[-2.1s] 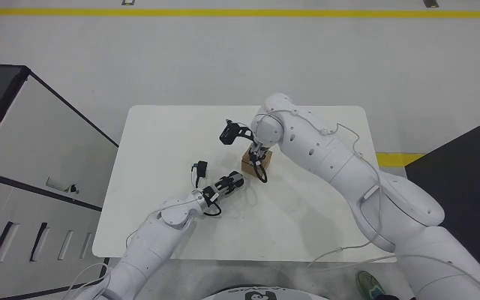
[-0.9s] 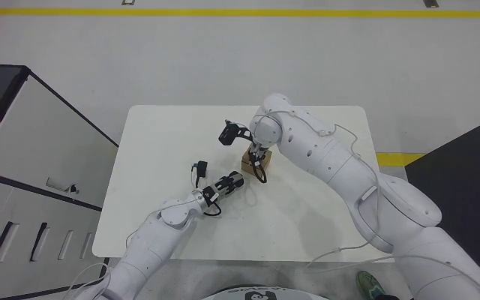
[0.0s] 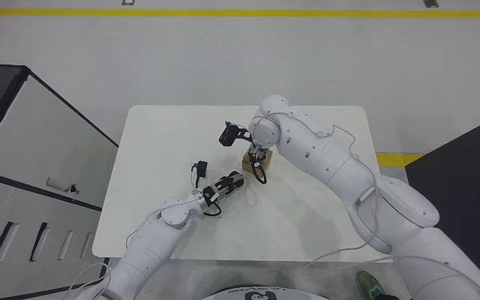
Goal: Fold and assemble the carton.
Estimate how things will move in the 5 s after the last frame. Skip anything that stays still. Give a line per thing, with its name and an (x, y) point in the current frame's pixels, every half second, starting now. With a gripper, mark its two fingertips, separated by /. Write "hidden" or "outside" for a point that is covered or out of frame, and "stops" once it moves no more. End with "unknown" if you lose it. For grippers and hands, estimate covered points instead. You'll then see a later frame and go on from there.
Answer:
right gripper: (252, 159)/(253, 157) (252, 159)/(253, 157) (249, 155)/(251, 153) (249, 155)/(251, 153) (249, 156)/(251, 154) (249, 157)/(251, 154) (249, 157)/(251, 154) (247, 155)/(249, 152) (244, 154)/(249, 145) (239, 155)/(251, 131) (244, 150)/(258, 128)

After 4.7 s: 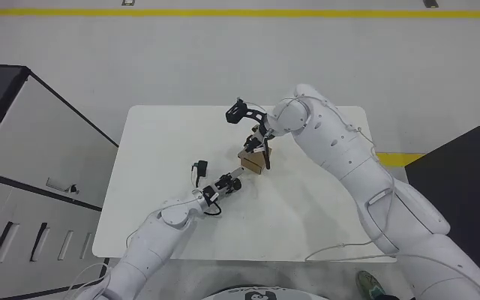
left gripper: (243, 169)/(240, 183) (246, 170)/(238, 171) (250, 171)/(237, 162) (254, 172)/(235, 155) (260, 172)/(233, 151) (263, 173)/(233, 151) (264, 172)/(233, 153) (267, 170)/(236, 154) (269, 168)/(238, 153) (269, 167)/(239, 151) (268, 164)/(240, 149)
right gripper: (239, 156)/(252, 130) (248, 146)/(262, 127) (258, 140)/(271, 126) (276, 137)/(283, 126) (297, 135)/(297, 129) (304, 135)/(306, 133) (311, 134)/(312, 137) stops

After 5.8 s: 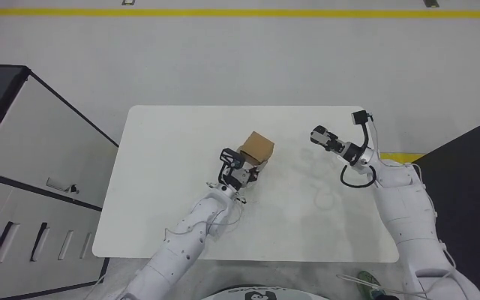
brown cardboard carton: (257, 150) (254, 153) (252, 157) (253, 161) (251, 161) (244, 158) (259, 163) (261, 155) (263, 140) (265, 126) (266, 121)
left gripper: (267, 161)/(241, 146) (262, 169)/(239, 145) (258, 177)/(237, 145) (256, 186)/(240, 142) (251, 191)/(242, 133) (240, 191)/(235, 125) (247, 193)/(250, 124) (257, 190)/(250, 118) (260, 175)/(247, 110) (263, 160)/(243, 101) (262, 148)/(243, 105)

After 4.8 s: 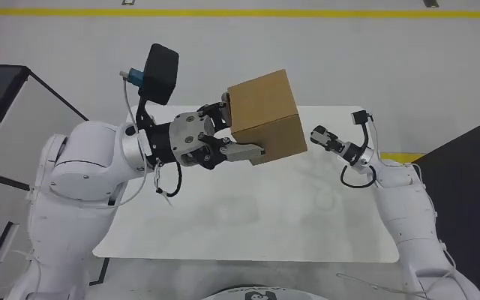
brown cardboard carton: (266, 118) (265, 127) (263, 126) (255, 119) (261, 128) (263, 129) (258, 128) (252, 124) (254, 124) (257, 132) (252, 141)
left gripper: (265, 151)/(241, 96) (258, 143)/(246, 119) (255, 133)/(251, 137) (243, 115)/(253, 145) (240, 113)/(259, 161) (239, 109)/(261, 164) (233, 102)/(266, 160) (227, 100)/(269, 157) (227, 101)/(269, 159) (232, 107)/(266, 165) (225, 122)/(257, 171)

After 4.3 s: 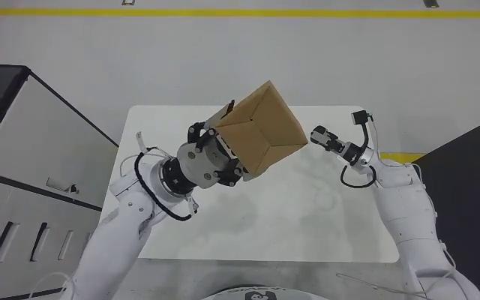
brown cardboard carton: (259, 128) (254, 137) (249, 146) (244, 155) (226, 163) (213, 164) (199, 165) (213, 169) (217, 169) (234, 164) (275, 158)
left gripper: (234, 100)/(270, 163) (228, 116)/(261, 168) (223, 131)/(252, 167) (220, 146)/(244, 155) (191, 157)/(235, 162) (175, 158)/(225, 164) (160, 158)/(215, 167) (175, 162)/(226, 169) (179, 163)/(231, 169) (197, 162)/(241, 162) (245, 163)/(266, 150)

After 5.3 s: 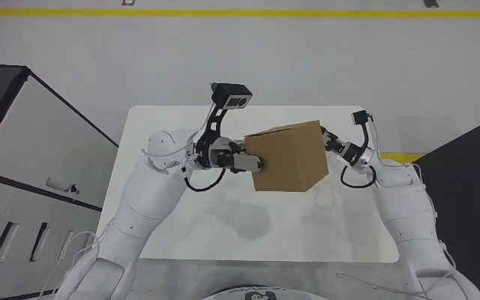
brown cardboard carton: (286, 156) (283, 138) (279, 132) (260, 113) (260, 114) (253, 115) (255, 116) (255, 111) (253, 113) (253, 119) (250, 121)
left gripper: (263, 164)/(269, 144) (278, 158)/(272, 117) (275, 156)/(265, 108) (255, 139)/(247, 88) (252, 136)/(248, 88) (246, 136)/(243, 94) (246, 130)/(245, 102) (246, 124)/(243, 103) (243, 122)/(241, 110) (243, 129)/(240, 116) (245, 143)/(235, 104)

